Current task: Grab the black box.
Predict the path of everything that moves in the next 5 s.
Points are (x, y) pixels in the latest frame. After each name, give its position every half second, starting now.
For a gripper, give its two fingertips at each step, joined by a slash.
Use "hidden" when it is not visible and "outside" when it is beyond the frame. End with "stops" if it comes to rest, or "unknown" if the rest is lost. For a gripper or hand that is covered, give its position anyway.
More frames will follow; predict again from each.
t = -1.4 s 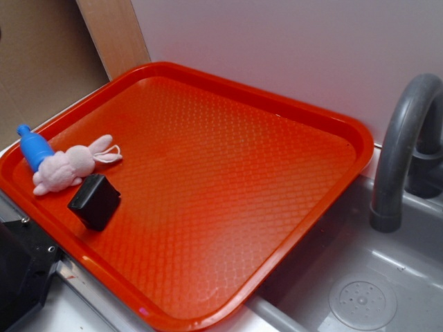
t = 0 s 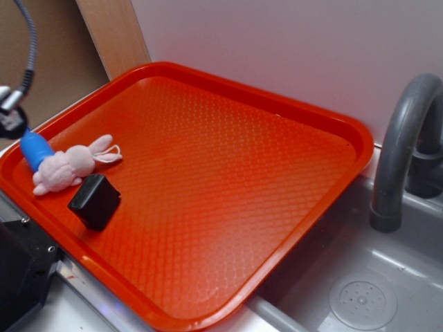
robot's right gripper: outside/(11, 132) (36, 139)/(84, 142) (51, 172)/(96, 176) (79, 189)/(119, 194) (112, 188)/(148, 192) (118, 166)/(134, 168) (89, 160)/(125, 164) (76, 174)/(115, 180) (89, 185)/(127, 193) (88, 189)/(125, 198) (88, 205)/(124, 217)

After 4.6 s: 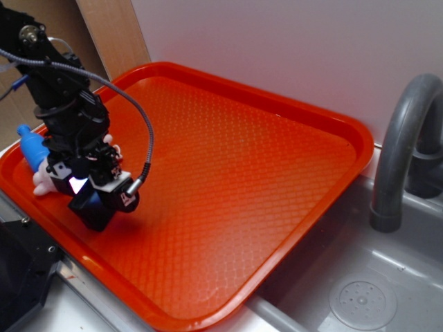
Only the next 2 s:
black box: (96, 202) (94, 200) (89, 187) (81, 90) (68, 12)
robot's right gripper: (88, 191)/(125, 200) (87, 209)/(123, 222) (88, 199)/(110, 207) (82, 93)/(106, 101) (67, 22)/(86, 32)

